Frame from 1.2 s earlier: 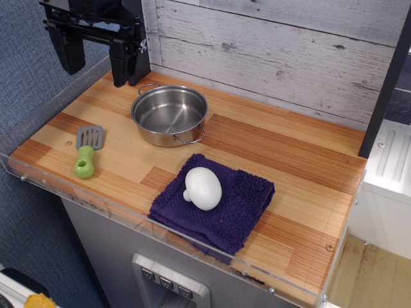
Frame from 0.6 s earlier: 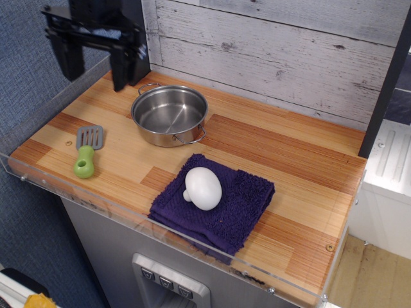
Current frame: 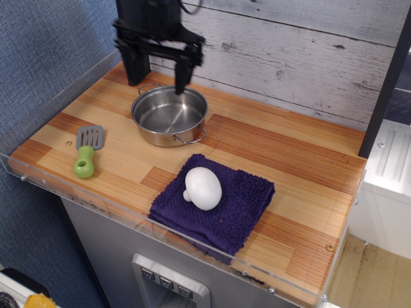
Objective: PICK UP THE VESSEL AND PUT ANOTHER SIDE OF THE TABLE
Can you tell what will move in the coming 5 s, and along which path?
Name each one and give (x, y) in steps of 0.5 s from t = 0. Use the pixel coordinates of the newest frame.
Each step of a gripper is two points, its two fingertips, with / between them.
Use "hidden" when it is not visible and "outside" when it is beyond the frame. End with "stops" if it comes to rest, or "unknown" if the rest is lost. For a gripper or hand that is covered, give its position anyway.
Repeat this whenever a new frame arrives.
small steel pot: (170, 116) (170, 116) (167, 115) (161, 113) (147, 119) (131, 104) (137, 75) (187, 78) (246, 101) (276, 127) (283, 141)
black robot gripper: (135, 83)/(179, 94) (164, 106)/(204, 120) (162, 114)/(200, 126) (158, 124)/(194, 135) (160, 136)/(184, 145) (160, 113)/(173, 118) (167, 80)/(180, 83) (217, 86)/(229, 91) (276, 116)/(289, 122) (305, 145)/(317, 152) (311, 161)/(323, 169)

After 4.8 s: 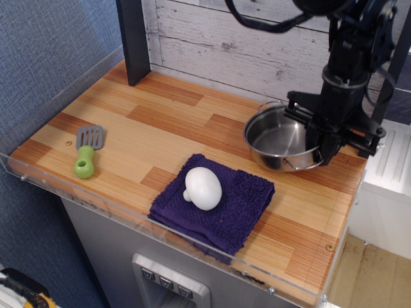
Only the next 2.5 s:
small steel pot: (284, 138) (283, 144) (284, 149) stops
black robot gripper: (312, 158)/(324, 165) (308, 163)/(323, 172) (299, 155)/(331, 168) (261, 105)/(312, 116) (197, 43)/(253, 48) (191, 24)/(240, 33)

